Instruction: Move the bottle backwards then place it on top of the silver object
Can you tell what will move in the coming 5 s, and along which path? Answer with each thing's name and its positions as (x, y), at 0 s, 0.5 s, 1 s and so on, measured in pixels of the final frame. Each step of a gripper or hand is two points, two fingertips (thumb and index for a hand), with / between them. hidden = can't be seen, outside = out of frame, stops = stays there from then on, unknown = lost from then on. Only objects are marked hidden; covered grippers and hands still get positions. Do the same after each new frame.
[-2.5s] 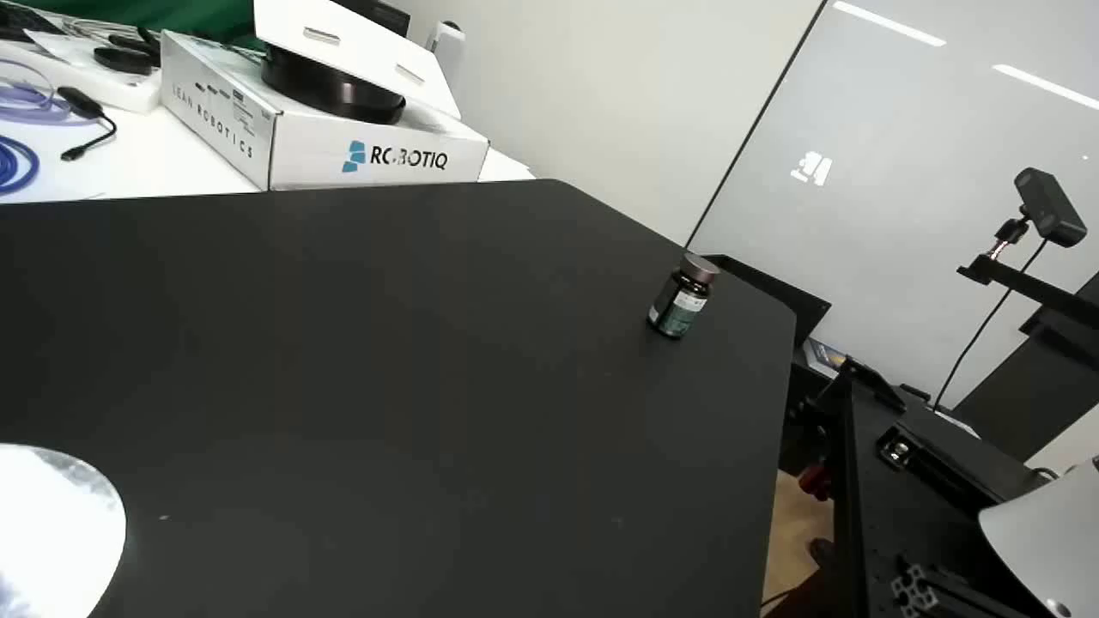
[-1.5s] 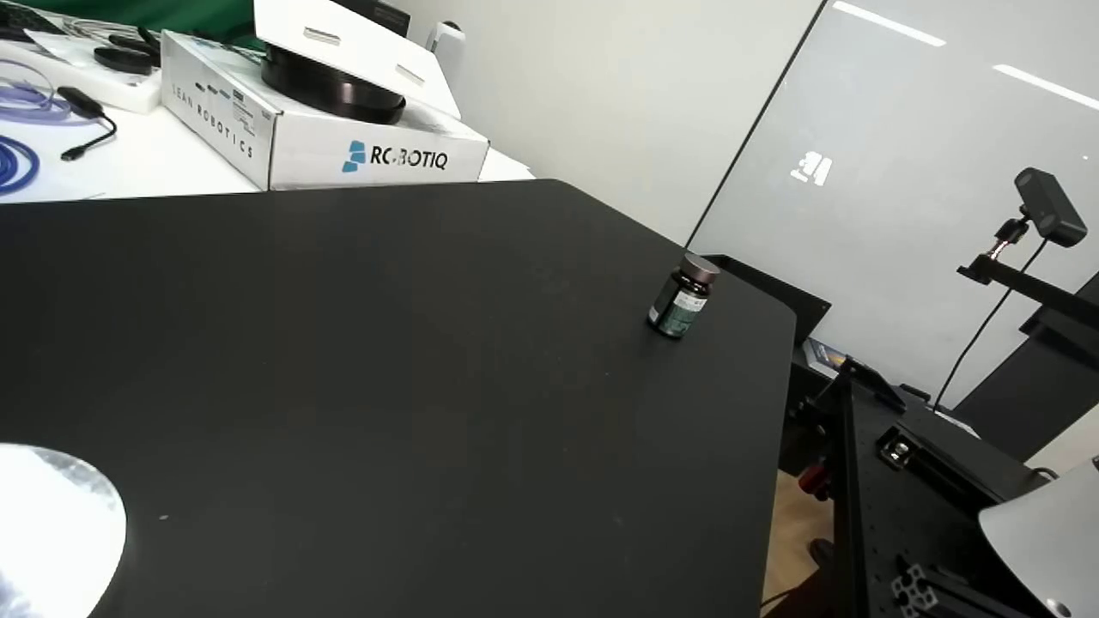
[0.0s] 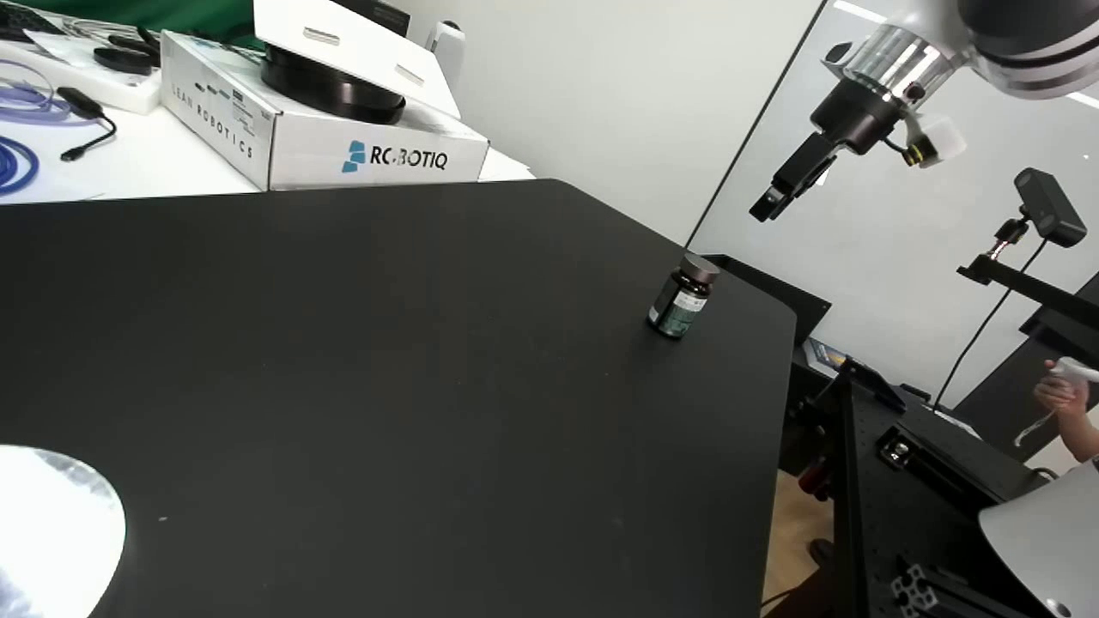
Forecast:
human hand: (1066, 369)/(1047, 364) (1067, 366)/(1049, 365) (1066, 363)/(1050, 363) (1054, 358)/(1038, 353) (1045, 362)/(1028, 357) (1039, 366)/(1022, 360) (1036, 370)/(1019, 363) (1032, 372)/(1015, 366) (1032, 373)/(1015, 367) (1043, 371)/(1026, 366) (1056, 368)/(1038, 365)
gripper: (766, 213)/(756, 216) (763, 216)/(752, 220) (756, 230)/(745, 237) (742, 235)/(727, 245) (728, 236)/(711, 247) (715, 239)/(696, 251) (710, 249)/(691, 262) (710, 257)/(691, 270) (706, 261)/(688, 275) (703, 259)/(684, 273) (696, 267)/(684, 276)

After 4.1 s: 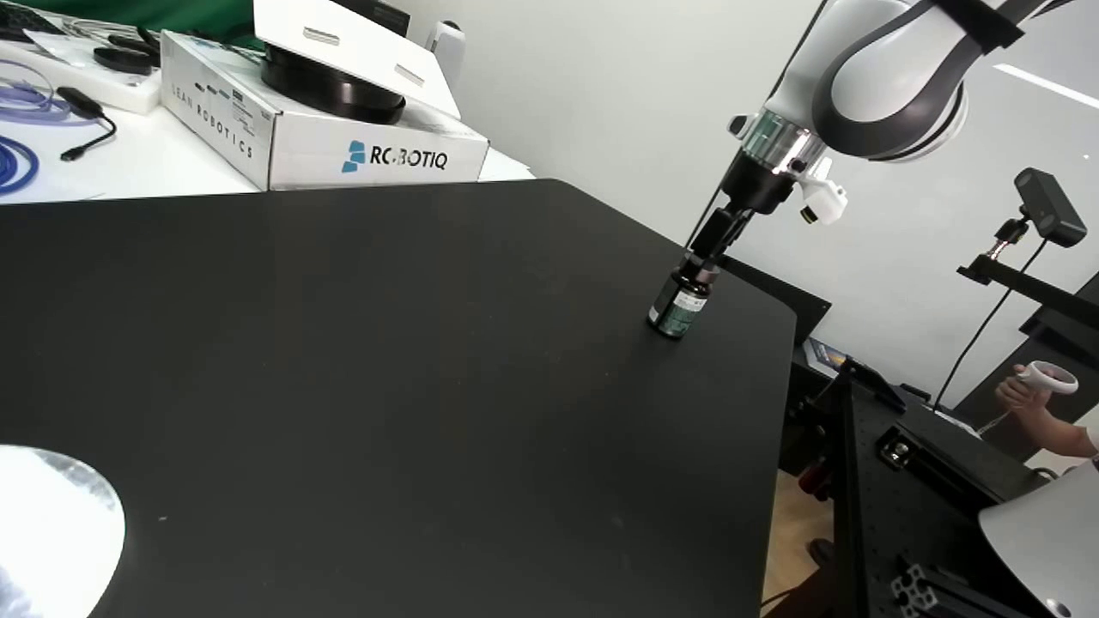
dark bottle with green label: (682, 297) (681, 296) (679, 295) (677, 291) (663, 248) (654, 206) (649, 191) (644, 187) (611, 152) (574, 154) (536, 170)
human hand: (1032, 373)/(1015, 367) (1045, 370)/(1027, 366) (1058, 368)/(1039, 365) (1071, 367)/(1053, 366) (1092, 390)/(1077, 395) (1097, 397)/(1087, 403) outside outside (1097, 415)/(1085, 426) (1094, 419)/(1078, 428) (1090, 425)/(1069, 432)
gripper: (705, 261)/(687, 275) (703, 259)/(684, 273) (696, 267)/(684, 276) (693, 262)/(681, 271) (678, 218)/(666, 226) (677, 164)/(666, 170) (667, 149)/(657, 155) (667, 149)/(658, 155) (640, 119)/(628, 123) (578, 90)/(563, 92) (527, 120)/(510, 126)

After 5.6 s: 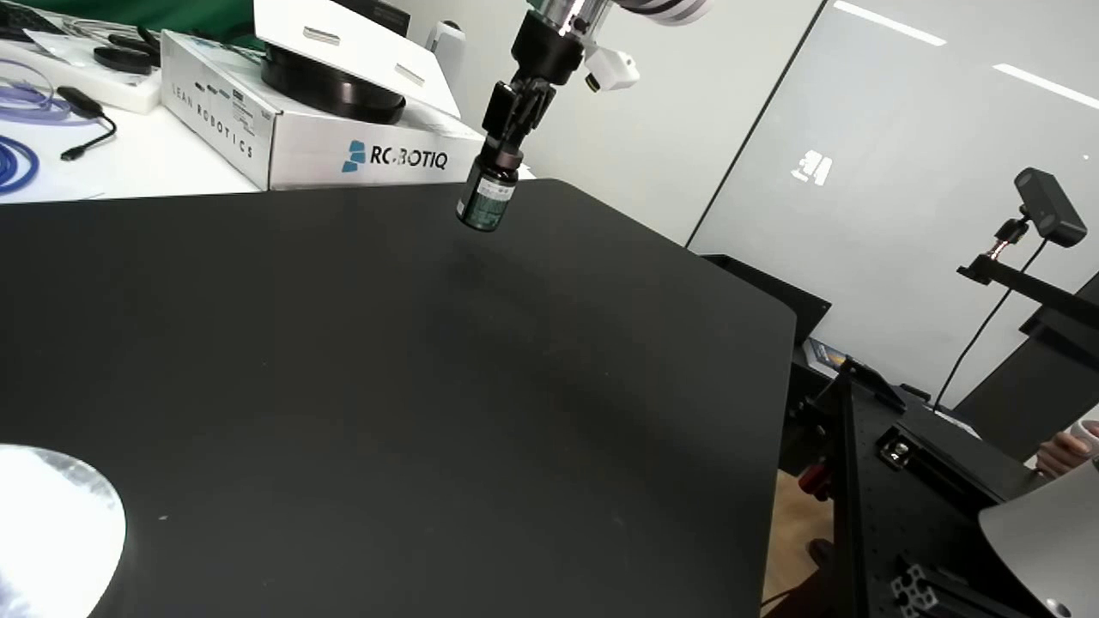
dark bottle with green label: (489, 189) (489, 202) (491, 212) (493, 213) (493, 213) (493, 213) (493, 213) (492, 211) (490, 204) (487, 193) (470, 129)
human hand: (1085, 431)/(1058, 436) (1082, 436)/(1048, 441) (1076, 436)/(1041, 441) (1087, 419)/(1055, 424) (1091, 414)/(1060, 417) (1084, 426)/(1048, 431) (1076, 436)/(1040, 439) (1082, 441)/(1047, 446) (1089, 446)/(1063, 452) (1096, 452)/(1078, 458) outside
gripper: (505, 154)/(487, 161) (504, 169)/(486, 177) (505, 180)/(488, 187) (512, 177)/(490, 185) (524, 148)/(497, 154) (526, 153)/(500, 157) (527, 174)/(501, 180) (521, 178)/(496, 185) (509, 184)/(490, 191) (504, 166)/(487, 171) (491, 91)/(474, 96)

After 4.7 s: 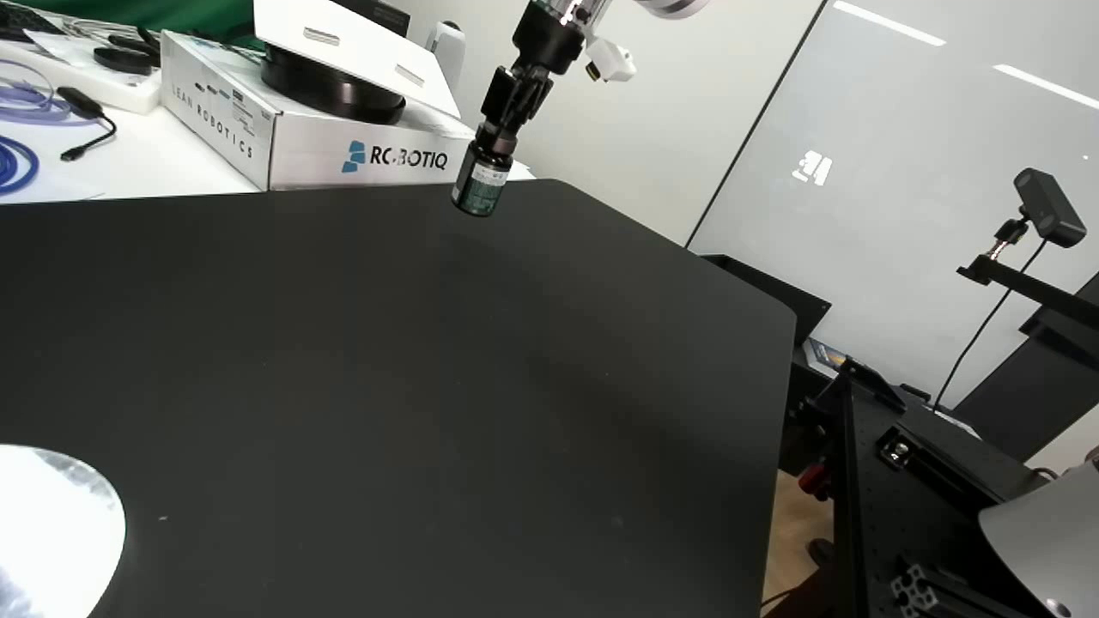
dark bottle with green label: (484, 172) (459, 113) (384, 137) (309, 170) (211, 268) (108, 390) (31, 477) (6, 471) stops
gripper: (501, 143)/(484, 148) (480, 75)/(462, 81) (409, 83)/(390, 100) (323, 101)/(300, 131) (233, 176)/(203, 231) (107, 285)/(60, 387) (4, 355)/outside outside outside outside outside

